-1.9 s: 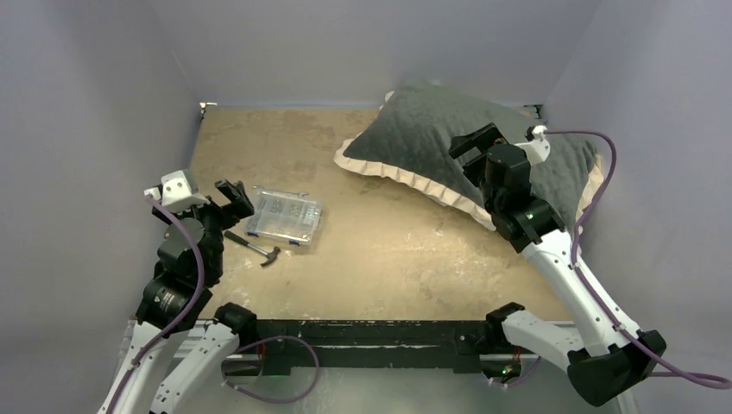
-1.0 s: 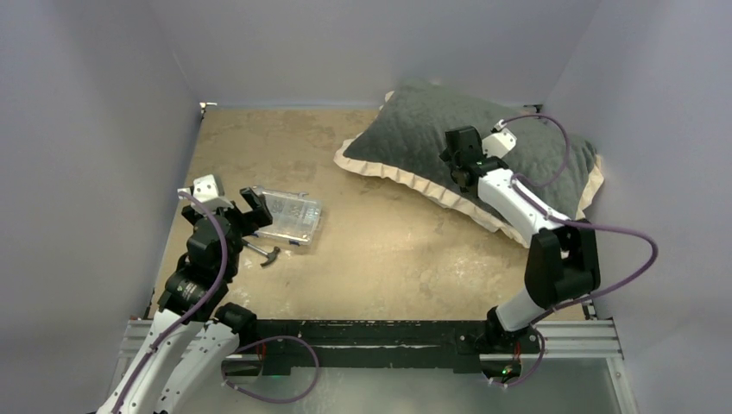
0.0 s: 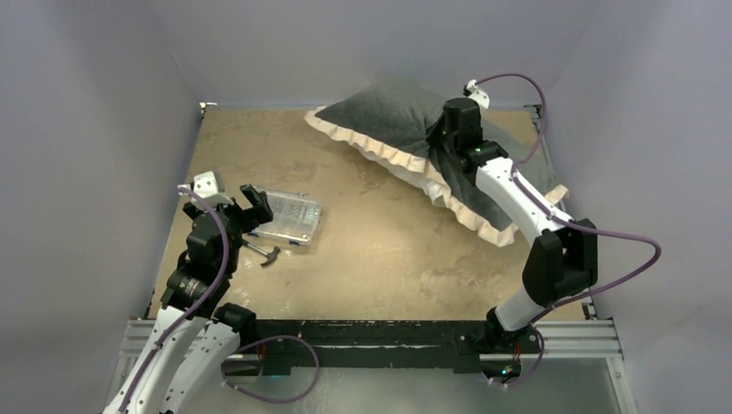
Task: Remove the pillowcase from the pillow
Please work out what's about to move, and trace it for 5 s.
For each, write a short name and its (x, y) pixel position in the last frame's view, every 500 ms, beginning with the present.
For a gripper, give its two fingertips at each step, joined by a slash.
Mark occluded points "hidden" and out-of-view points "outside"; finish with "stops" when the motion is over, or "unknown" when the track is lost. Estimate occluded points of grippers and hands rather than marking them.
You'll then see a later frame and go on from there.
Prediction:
grey and white ruffled pillowcase: (440, 154) (389, 174) (395, 179) (395, 180) (395, 180) (397, 178) (409, 170) (438, 134) (405, 159) (379, 167) (363, 164)
white pillow with blue tag: (440, 152) (390, 171) (396, 177) (396, 177) (396, 177) (398, 176) (409, 169) (438, 134) (405, 159) (379, 167) (364, 164)
robot's left gripper: (228, 203)/(264, 192) (234, 203)/(271, 194) (275, 200)/(308, 197) (300, 204)/(329, 199) (314, 189)/(341, 182) (340, 198)/(360, 193) (360, 205)/(379, 201) (393, 182)/(414, 178) (354, 220)/(376, 214) (298, 200)/(325, 192) (273, 216)/(302, 207)
robot's right gripper: (428, 131)/(428, 131) (367, 146)/(378, 149) (439, 95)/(468, 107) (430, 147)/(457, 155) (420, 104)/(446, 108) (394, 134)/(412, 134) (399, 122)/(400, 122) (413, 96)/(413, 96) (371, 141)/(372, 141) (339, 174)/(340, 174) (342, 192)/(343, 192)

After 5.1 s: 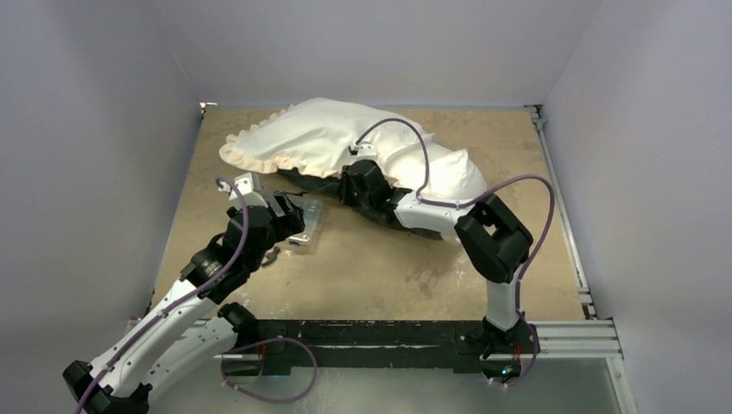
grey and white ruffled pillowcase: (358, 164) (366, 177) (362, 181) (357, 175) (334, 161) stops
white pillow with blue tag: (360, 164) (367, 176) (364, 180) (359, 174) (336, 159) stops
robot's left gripper: (271, 218)/(301, 209) (270, 215)/(302, 207) (291, 208)/(322, 204) (294, 207)/(326, 204) (300, 202)/(332, 200) (313, 204)/(343, 203) (310, 202)/(341, 201) (315, 204)/(345, 204) (320, 194)/(350, 193) (349, 186)/(378, 188) (384, 184)/(414, 192)
robot's right gripper: (338, 190)/(344, 189) (326, 169)/(352, 165) (398, 154)/(427, 165) (371, 159)/(398, 163) (363, 134)/(393, 139) (389, 143)/(419, 157) (398, 162)/(426, 179) (410, 175)/(436, 194) (416, 188)/(432, 209) (411, 203)/(419, 215) (411, 203)/(416, 209)

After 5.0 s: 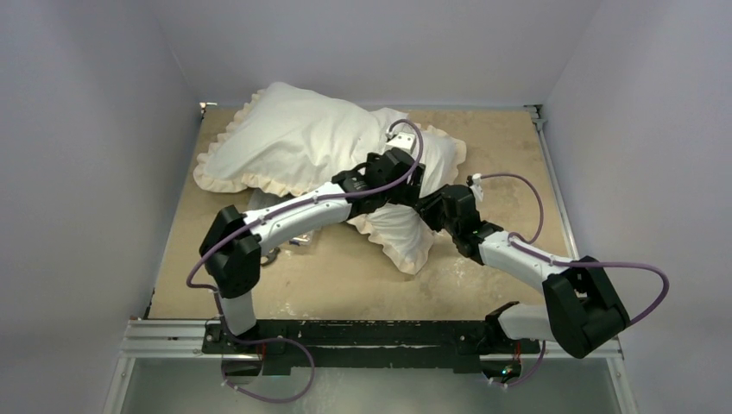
white pillow with blue tag: (334, 161) (334, 161) (333, 161) (331, 160) (324, 156) (324, 156) (325, 156) (325, 155) (324, 150) (323, 148) (316, 154)
robot's left gripper: (384, 184)/(414, 192) (378, 185)/(408, 193) (385, 192)/(394, 194) (373, 178)/(375, 179) (351, 168)/(353, 168) (370, 173)/(372, 173) (378, 170)/(380, 170) (377, 164)/(379, 164) (370, 143)/(372, 143) (357, 125)/(359, 124) (339, 158)/(340, 157)
robot's right gripper: (411, 203)/(416, 209) (411, 204)/(416, 210) (411, 209)/(416, 215) (410, 207)/(416, 214) (404, 203)/(409, 210) (395, 183)/(411, 196) (377, 195)/(397, 209) (389, 210)/(395, 216) (392, 212)/(393, 213) (390, 217)/(390, 217) (391, 193)/(404, 205)

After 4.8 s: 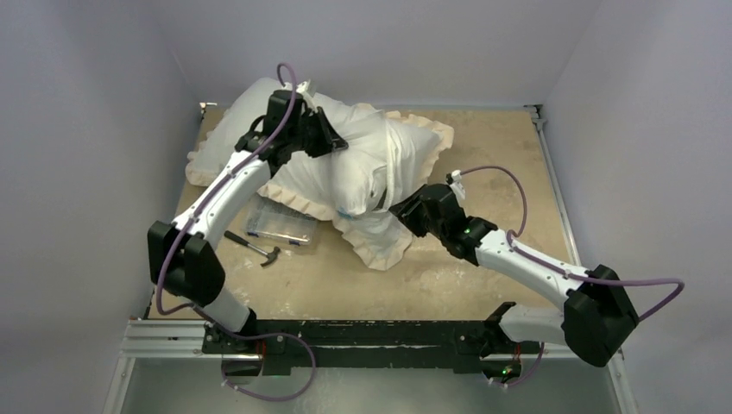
grey and white ruffled pillowcase: (323, 164) (316, 175) (316, 175) (316, 175) (313, 175) (310, 176) (317, 177) (319, 175) (340, 164) (345, 173) (344, 174)
white pillow with blue tag: (320, 150) (308, 161) (308, 161) (308, 161) (305, 161) (305, 160) (314, 160) (317, 158) (343, 148) (354, 167) (353, 169)
robot's left gripper: (345, 144)/(347, 143) (336, 173)/(337, 173) (335, 173)/(337, 173) (336, 175)/(337, 175) (335, 177)/(337, 177) (321, 180)/(323, 180) (313, 176)/(314, 175) (339, 170)/(341, 170) (389, 136)/(390, 136) (376, 144)/(401, 144) (344, 183)/(371, 183)
robot's right gripper: (391, 208)/(399, 216) (383, 165)/(407, 180) (376, 164)/(402, 176) (375, 156)/(401, 167) (378, 168)/(400, 177) (427, 183)/(429, 184) (434, 178)/(436, 180) (432, 159)/(453, 176) (450, 127)/(475, 145) (427, 151)/(455, 164) (415, 180)/(441, 193)

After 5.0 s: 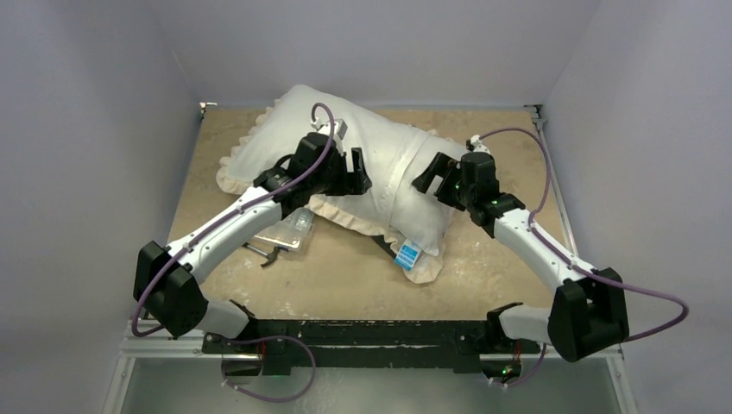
white pillow with blue tag: (353, 169) (351, 169) (351, 169) (352, 169) (360, 170) (365, 174) (367, 181) (367, 183) (367, 185) (364, 187) (362, 188)
robot's left gripper: (344, 183)/(370, 183) (354, 200)/(379, 200) (374, 190)/(396, 192) (379, 192)/(384, 193) (338, 180)/(339, 180) (329, 187)/(330, 187) (334, 203)/(339, 203) (326, 200)/(343, 199) (358, 144)/(383, 145) (386, 144)/(409, 151) (391, 146)/(392, 147)
robot's right gripper: (414, 182)/(440, 194) (413, 193)/(413, 193) (413, 188)/(414, 189) (416, 190)/(416, 190) (431, 181)/(432, 181) (435, 187)/(435, 187) (428, 174)/(453, 187) (435, 153)/(462, 172) (431, 166)/(432, 166) (417, 168)/(417, 168) (422, 171)/(422, 171)

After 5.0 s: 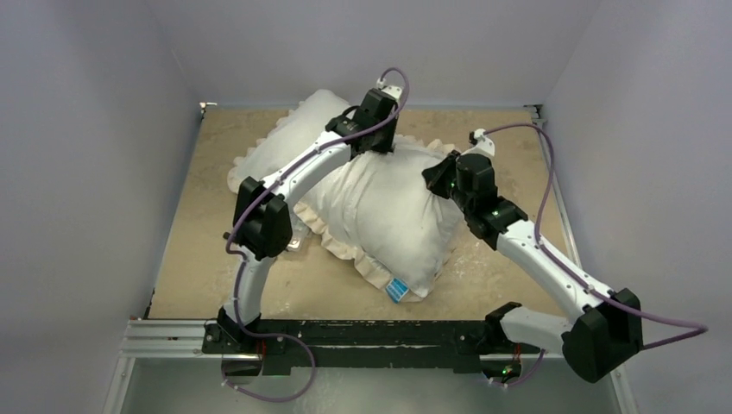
grey and white ruffled pillowcase: (336, 178) (332, 180) (332, 178) (333, 176) (334, 175) (334, 175) (334, 175) (334, 175) (334, 172) (353, 175) (355, 177)
white pillow with blue tag: (361, 188) (369, 193) (370, 191) (371, 186) (372, 184) (371, 185) (370, 184) (369, 184) (376, 179) (399, 177) (397, 180)
robot's left gripper: (387, 144)/(388, 144) (351, 125)/(352, 125) (342, 125)/(356, 124) (329, 164)/(349, 163) (340, 209)/(359, 209) (346, 212)/(365, 212) (347, 226)/(366, 227) (350, 227)/(369, 227) (357, 213)/(358, 213) (326, 181)/(327, 181) (314, 199)/(319, 198)
robot's right gripper: (424, 171)/(424, 171) (442, 176)/(442, 176) (440, 161)/(440, 161) (440, 137)/(455, 149) (394, 168)/(425, 180) (381, 214)/(410, 226) (385, 218)/(388, 220) (389, 214)/(389, 214) (407, 197)/(407, 197) (440, 173)/(440, 173) (425, 182)/(432, 184)

